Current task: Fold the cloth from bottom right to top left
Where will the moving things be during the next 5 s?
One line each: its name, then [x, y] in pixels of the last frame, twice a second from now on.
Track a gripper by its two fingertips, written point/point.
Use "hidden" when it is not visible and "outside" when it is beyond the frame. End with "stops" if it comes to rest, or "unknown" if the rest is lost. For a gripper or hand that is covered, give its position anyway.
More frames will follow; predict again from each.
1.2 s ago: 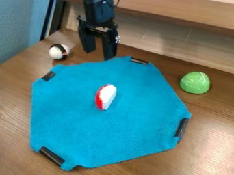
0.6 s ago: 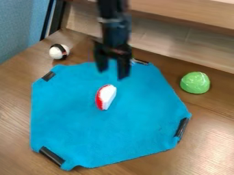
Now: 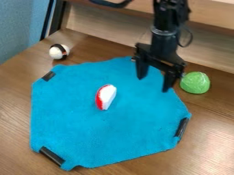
blue cloth: [105, 111] [105, 111] [105, 111] [105, 111] [104, 111] [103, 111] [97, 109] [89, 107] [83, 104] [79, 101] [76, 99]
black robot gripper: [141, 79]/[165, 92] [161, 94]/[188, 108] [175, 112]/[203, 128] [171, 121]/[199, 137] [170, 127]/[190, 139] [171, 128]/[176, 130] [154, 116]/[159, 117] [126, 92]/[131, 92] [100, 74]/[104, 74] [77, 66]/[81, 65] [69, 81]/[73, 80]

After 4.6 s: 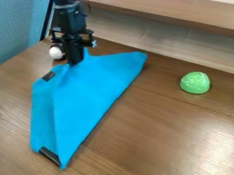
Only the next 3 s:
black robot gripper: [72, 64]/[77, 63] [68, 85]/[73, 84] [69, 90]/[73, 90] [62, 82]/[74, 86] [56, 71]/[73, 79] [53, 60]/[71, 66] [52, 54]/[69, 60]

